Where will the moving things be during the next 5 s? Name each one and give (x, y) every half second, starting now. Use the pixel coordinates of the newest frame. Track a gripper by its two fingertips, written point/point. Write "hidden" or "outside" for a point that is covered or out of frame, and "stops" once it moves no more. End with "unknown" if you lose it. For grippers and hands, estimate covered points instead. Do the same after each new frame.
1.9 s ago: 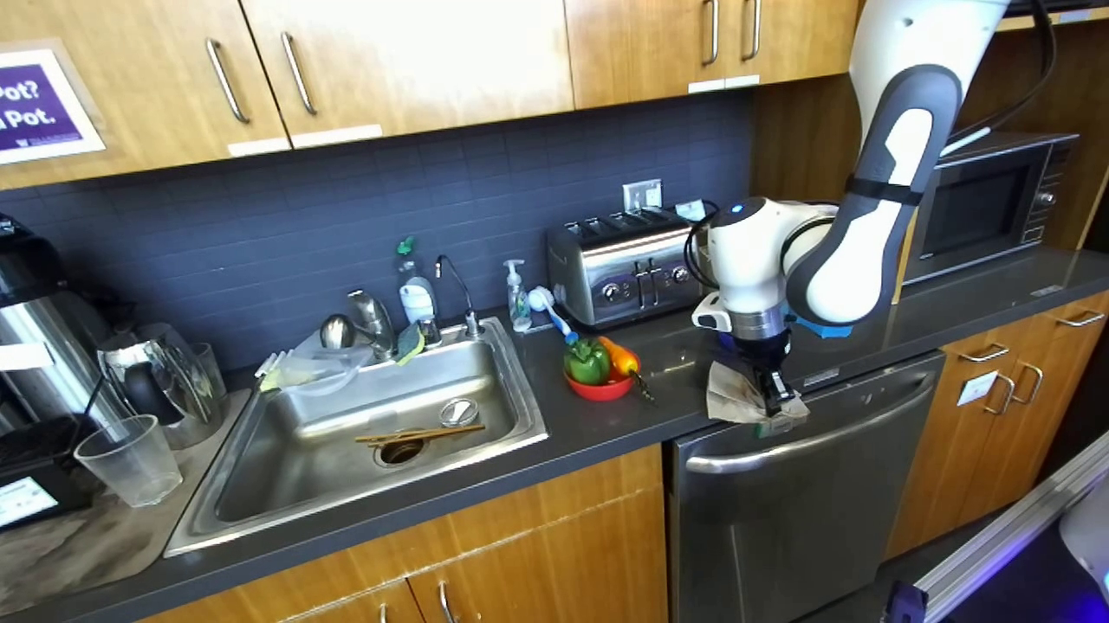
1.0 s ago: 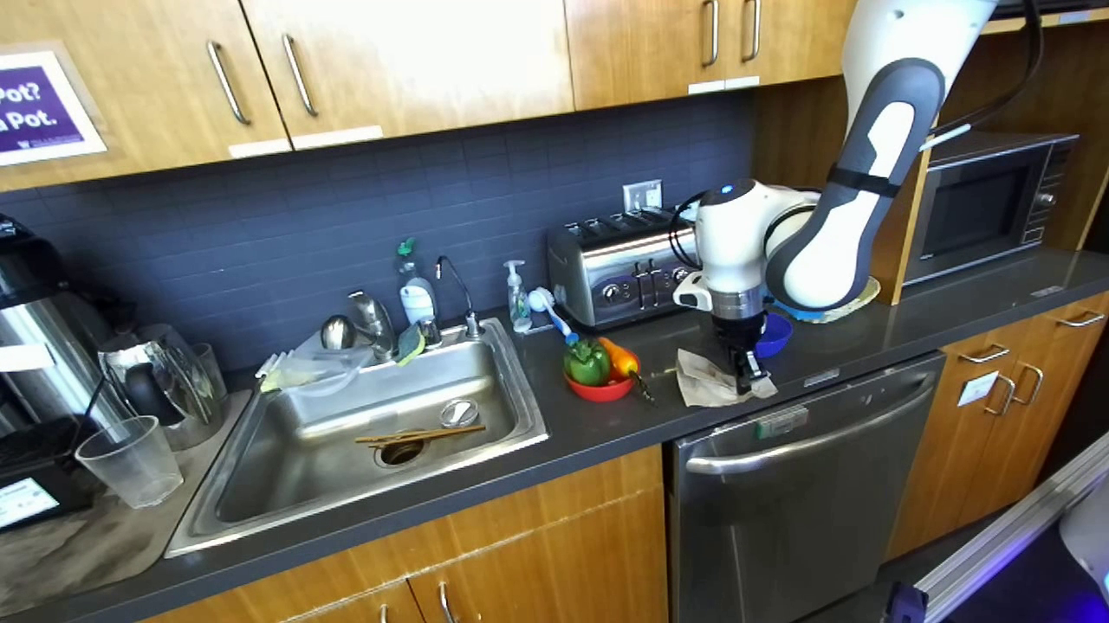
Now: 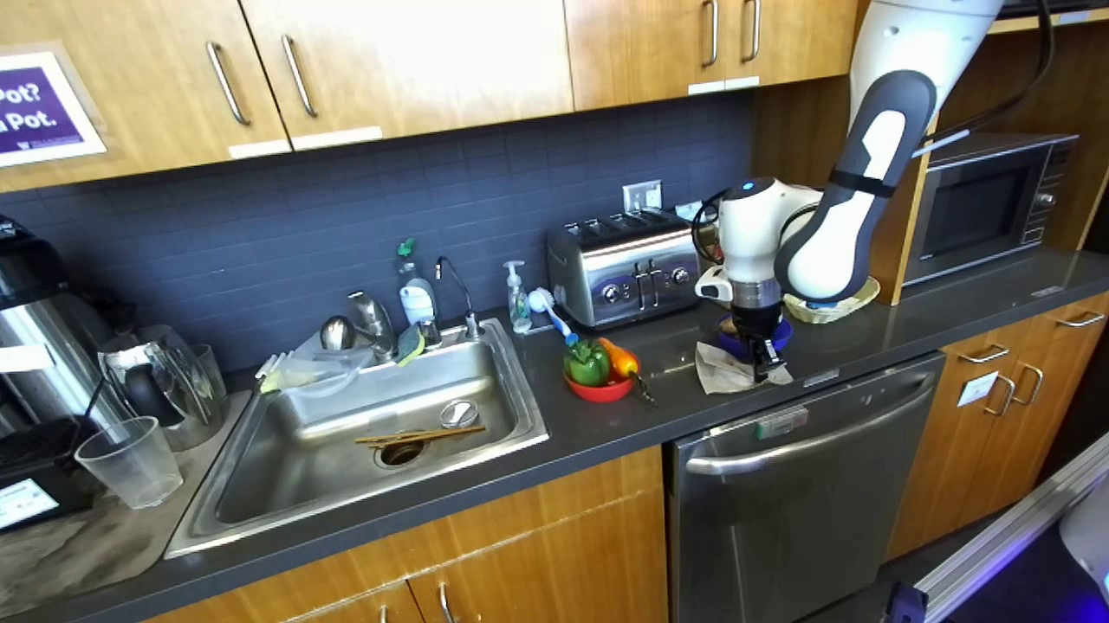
brown paper towel: (738, 370) (731, 374) (720, 380) (708, 385) (698, 388) (690, 393) (687, 393) (683, 394) (678, 394) (668, 391) (662, 383)
gripper: (759, 380)/(759, 380) (754, 381)/(755, 381) (743, 385)/(743, 386) (732, 388)/(732, 388) (725, 390)/(725, 390) (714, 394)/(715, 395) (710, 396)/(710, 397) (706, 398)/(706, 398) (698, 400)/(699, 400) (688, 394)/(688, 395) (681, 381)/(681, 381)

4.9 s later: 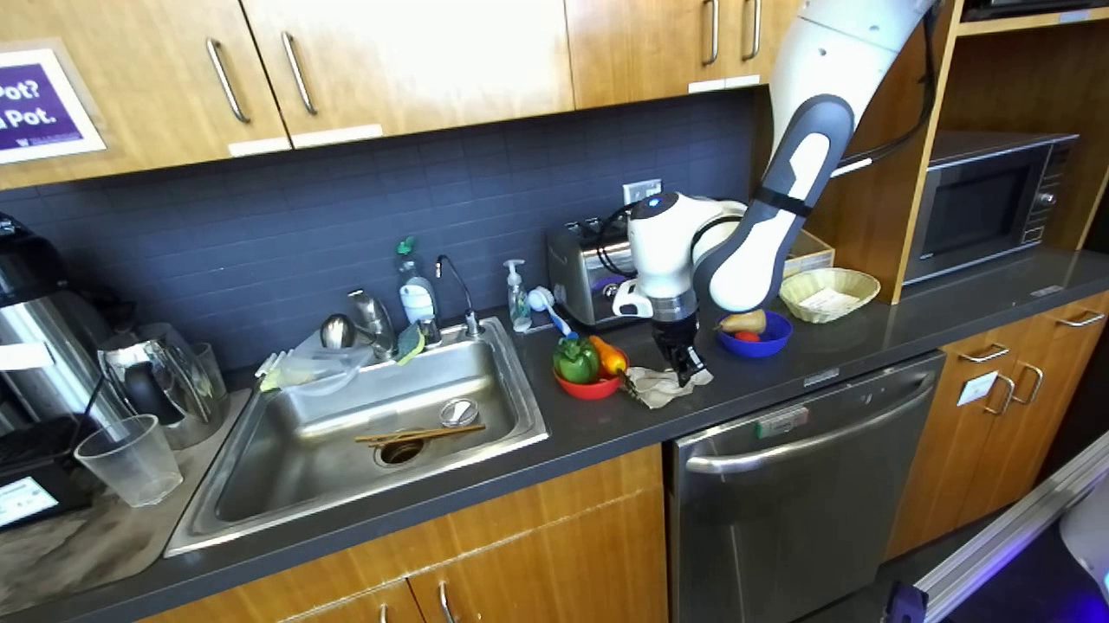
brown paper towel: (664, 384) (658, 380) (652, 372) (646, 359) (634, 351) (620, 340) (631, 339) (651, 343) (668, 347) (678, 351) (678, 357)
gripper: (682, 384)/(683, 384) (675, 374)/(675, 374) (660, 362)/(660, 362) (646, 351)/(646, 352) (636, 343)/(636, 344) (636, 339)/(636, 339) (649, 337)/(649, 337) (673, 342)/(673, 343) (692, 348)/(692, 348) (702, 351)/(702, 352) (701, 354)/(701, 354)

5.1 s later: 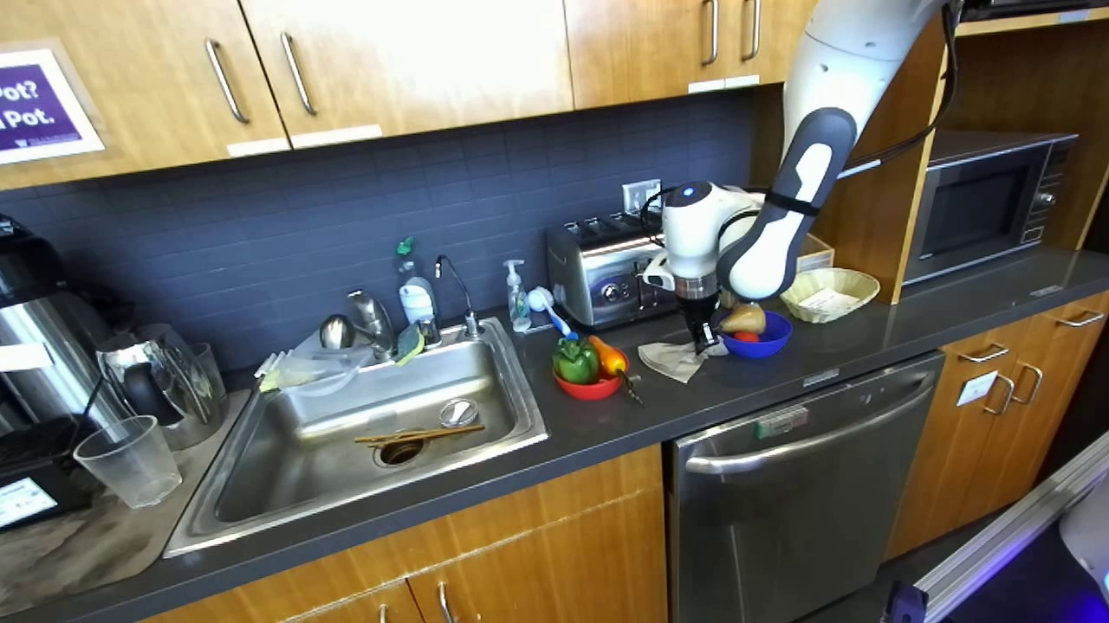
brown paper towel: (677, 358) (670, 364) (659, 367) (656, 367) (655, 367) (655, 367) (655, 367) (656, 367) (660, 369) (663, 372) (660, 379)
gripper: (700, 354)/(701, 355) (692, 360)/(692, 361) (678, 368)/(679, 369) (674, 369)/(675, 370) (674, 369)/(675, 370) (674, 369)/(675, 369) (675, 369)/(675, 369) (671, 362)/(676, 370) (668, 350)/(681, 373) (668, 351)/(683, 383) (659, 360)/(675, 394)

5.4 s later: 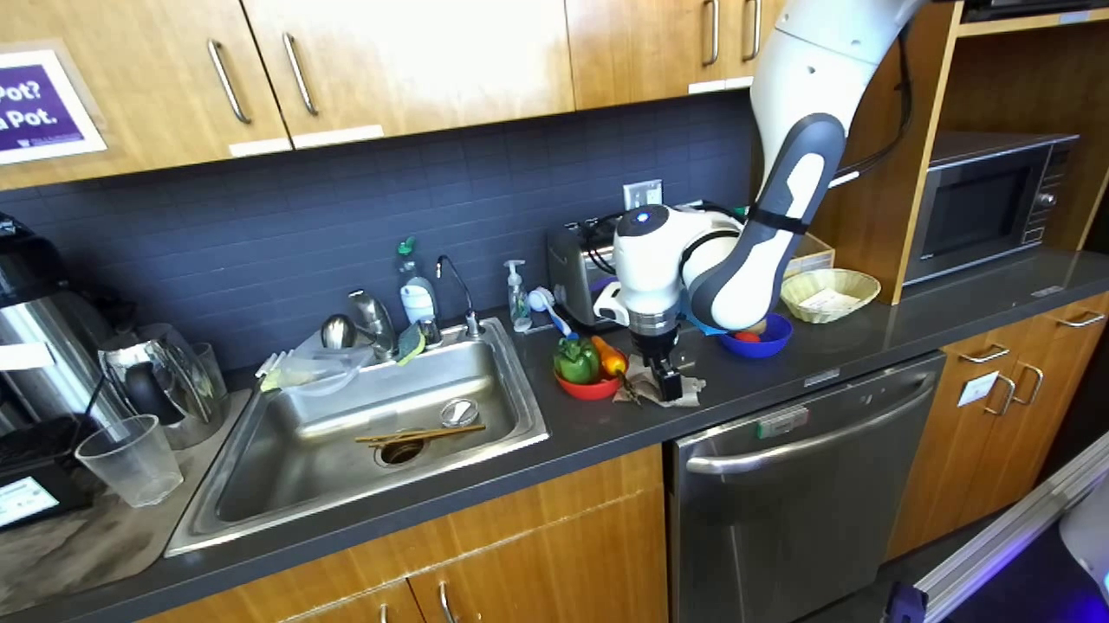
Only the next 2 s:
gripper: (648, 366)/(666, 401) (650, 366)/(668, 401) (654, 362)/(671, 397) (643, 346)/(656, 380) (645, 326)/(654, 361)

